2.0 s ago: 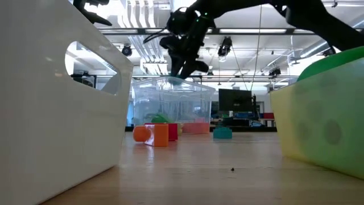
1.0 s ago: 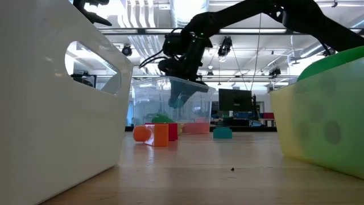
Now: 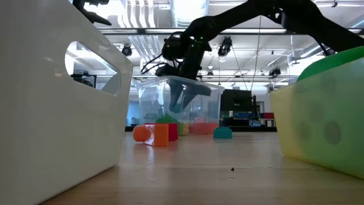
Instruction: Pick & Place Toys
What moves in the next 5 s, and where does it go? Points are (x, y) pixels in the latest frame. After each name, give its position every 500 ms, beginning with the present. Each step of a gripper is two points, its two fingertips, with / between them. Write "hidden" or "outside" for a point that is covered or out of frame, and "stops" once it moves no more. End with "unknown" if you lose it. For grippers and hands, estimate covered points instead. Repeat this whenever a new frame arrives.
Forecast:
clear plastic bin: (180, 106) (180, 106) (180, 106) (180, 106) (180, 106) (180, 106) (180, 106) (180, 106) (180, 106) (184, 106) (191, 106)
teal toy block: (176, 108) (180, 112) (183, 116) (182, 117) (182, 118) (181, 118) (181, 118) (181, 118) (181, 118) (186, 118) (195, 117)
robot's left gripper: (110, 22)/outside (110, 22)/outside (110, 22)/outside (109, 22)/outside (112, 27)/(123, 1) (101, 68)/(120, 56) (99, 89)/(116, 85) (111, 94)/(126, 91) (114, 92)/(129, 90) (124, 91)/(137, 87) (137, 86)/(150, 80)
robot's right gripper: (174, 107)/(180, 110) (180, 115)/(186, 117) (178, 114)/(187, 117) (174, 113)/(191, 118) (179, 89)/(194, 97) (202, 38)/(215, 49) outside/(234, 15) (236, 1)/(246, 17) (238, 9)/(249, 24) (238, 5)/(247, 20) (238, 5)/(247, 20)

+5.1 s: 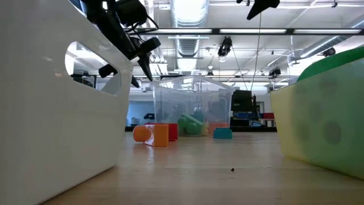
robot's left gripper: (139, 86)/(151, 79) (127, 82)/(140, 76) (99, 98)/(115, 95) (97, 106)/(114, 102) (100, 115)/(116, 113) (99, 121)/(115, 119) (102, 126)/(118, 123) (103, 127)/(119, 123) (101, 127)/(121, 122) (97, 131)/(120, 126) (97, 131)/(120, 127)
robot's right gripper: (238, 5)/(247, 20) (238, 5)/(248, 20) (238, 4)/(248, 20) (238, 4)/(248, 20) (238, 3)/(248, 20) (238, 2)/(248, 19) (238, 1)/(248, 19) outside/(247, 18) stops

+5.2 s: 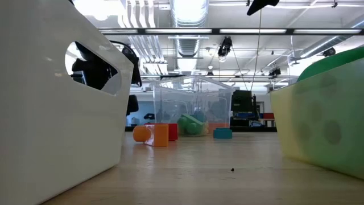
lime green toy block: hidden hidden hidden hidden hidden (136, 75) (161, 51) (173, 75) (179, 59) hidden hidden
robot's left gripper: (96, 132)/(120, 128) (97, 133)/(117, 131) (101, 134)/(113, 132) (104, 135)/(114, 134) (115, 119)/(125, 117) (132, 81)/(140, 76) (158, 54)/(165, 48) (171, 76)/(178, 72) (181, 49)/(186, 40) outside outside
robot's right gripper: outside/(248, 16) outside/(248, 13) outside/(248, 12) outside/(248, 12) outside/(248, 12) outside/(247, 12) outside/(246, 12) (238, 2)/(249, 20) outside/(221, 16) outside outside

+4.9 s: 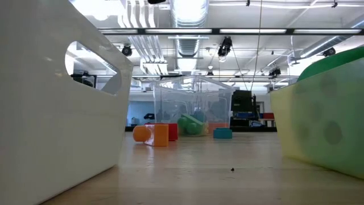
lime green toy block: hidden hidden hidden hidden hidden (182, 47) (188, 72) (193, 97) (195, 105) (195, 109) (196, 113)
robot's left gripper: outside outside outside outside outside (138, 7)/outside (127, 10)/outside (122, 13)/outside stops
robot's right gripper: outside outside outside outside (184, 12)/(187, 16) (175, 47)/(179, 51) (183, 78)/(186, 81) (191, 98)/(194, 100) (193, 109)/(196, 111) stops

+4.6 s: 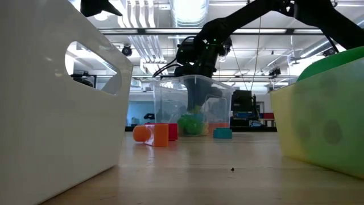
teal toy block: (222, 133) (222, 133) (222, 133) (222, 133) (222, 133) (222, 133) (222, 133) (223, 133) (223, 132) (224, 128) (224, 119)
robot's left gripper: (121, 14)/outside (121, 14)/outside (121, 14)/outside (121, 14)/outside (120, 15)/outside (120, 16)/outside (116, 17)/outside stops
robot's right gripper: (191, 111)/(194, 113) (191, 112)/(198, 116) (186, 110)/(201, 117) (189, 100)/(203, 106) (206, 49)/(223, 61) (214, 73)/(239, 81) (207, 119)/(233, 120) (207, 136)/(233, 134) (220, 140)/(233, 140) (223, 140)/(233, 139) (218, 126)/(227, 126)

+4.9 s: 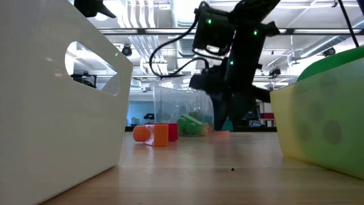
teal toy block: (224, 125) (223, 92) (221, 62) (217, 46) (207, 56) (196, 67) (191, 86) (191, 103) (190, 110) stops
robot's left gripper: (114, 16)/outside (112, 17)/outside (110, 17)/outside (110, 18)/outside (93, 30)/(112, 11) (93, 33)/(110, 14) stops
robot's right gripper: (219, 131)/(228, 131) (219, 103)/(226, 106) (221, 60)/(224, 66) (214, 41)/(217, 48) (199, 51)/(202, 57) (194, 65)/(197, 69) (192, 87)/(195, 90) (190, 102)/(193, 104) (192, 113)/(196, 114) (190, 112)/(194, 114) (188, 113)/(192, 115)

